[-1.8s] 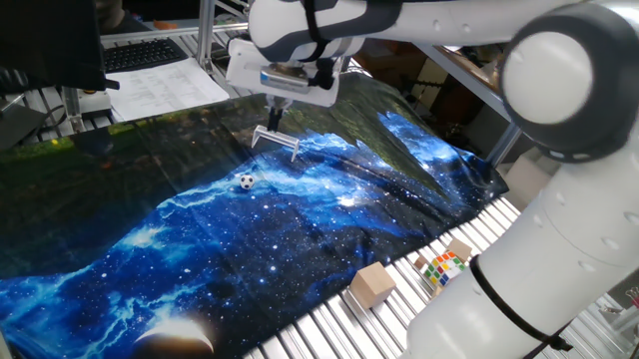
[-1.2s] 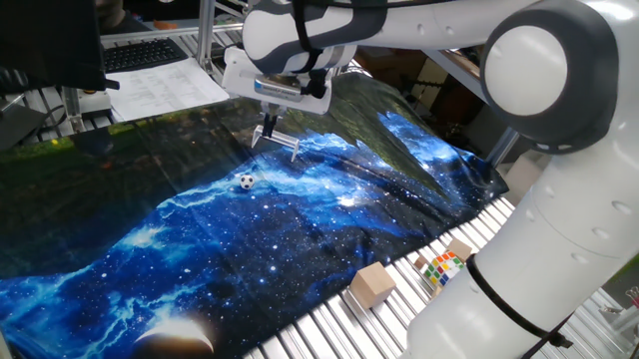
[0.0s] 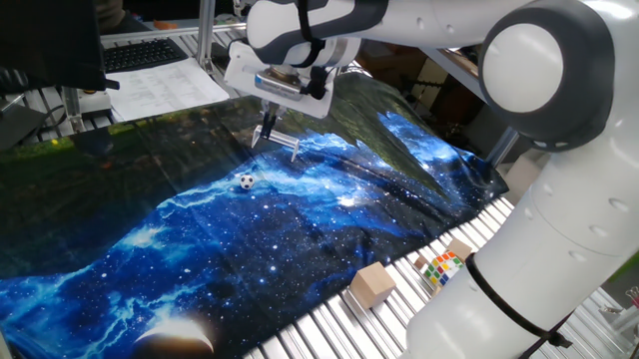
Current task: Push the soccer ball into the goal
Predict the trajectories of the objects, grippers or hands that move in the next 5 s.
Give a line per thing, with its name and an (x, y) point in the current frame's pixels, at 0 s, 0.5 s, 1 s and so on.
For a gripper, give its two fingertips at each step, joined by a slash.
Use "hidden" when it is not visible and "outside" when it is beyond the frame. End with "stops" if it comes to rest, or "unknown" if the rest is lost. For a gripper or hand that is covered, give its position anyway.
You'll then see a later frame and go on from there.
robot gripper: (263, 138)/(267, 139) (260, 138)/(264, 139) (251, 141)/(255, 142) (238, 147)/(242, 149) (228, 155)/(231, 157) (224, 164)/(227, 166) (225, 175)/(228, 177) (227, 182)/(230, 185) (232, 186)/(235, 188) (235, 186)/(239, 188) (239, 186)/(243, 188)

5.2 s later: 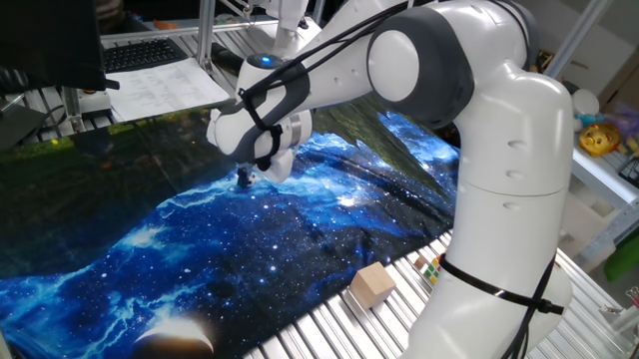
small soccer ball: (249, 179) (253, 175) (256, 173) (257, 171) (257, 171) (257, 171) (257, 171) (257, 171) (257, 170) (258, 167) (260, 164)
robot gripper: (241, 185)/(245, 187) (245, 183)/(249, 185) (249, 180)/(252, 183) (250, 179)/(253, 181) (249, 177)/(253, 179) (249, 176)/(253, 177) (249, 176)/(253, 177) (249, 176)/(253, 177) (249, 176)/(253, 177) (250, 173)/(254, 175) (251, 170)/(255, 172)

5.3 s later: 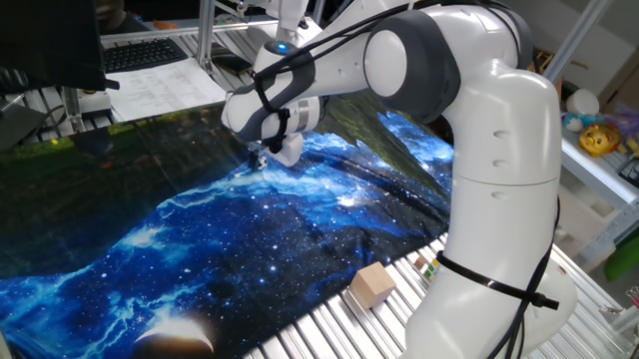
small soccer ball: (261, 162) (263, 159) (266, 155) (270, 150) (272, 146) (275, 143) stops
robot gripper: (252, 168)/(256, 170) (254, 165)/(258, 167) (259, 161)/(263, 163) (263, 157)/(267, 159) (267, 154)/(271, 156) (270, 151)/(274, 153) (267, 151)/(271, 153) (264, 151)/(268, 153) (262, 151)/(266, 153) (263, 151)/(267, 153) (267, 149)/(271, 151)

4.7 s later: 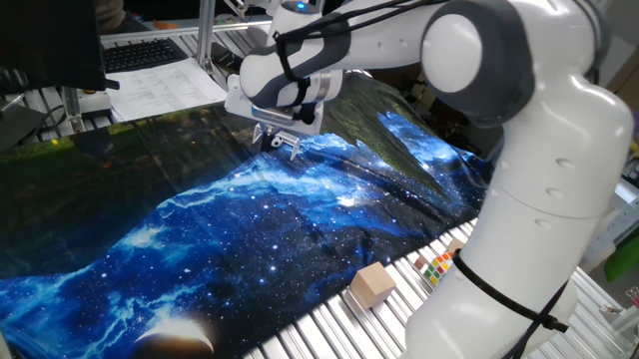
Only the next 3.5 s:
robot gripper: (264, 151)/(268, 153) (269, 149)/(273, 150) (277, 142)/(281, 143) (282, 140)/(286, 141) (277, 140)/(281, 141) (273, 144)/(277, 145) (269, 147)/(273, 148) (268, 149)/(272, 150)

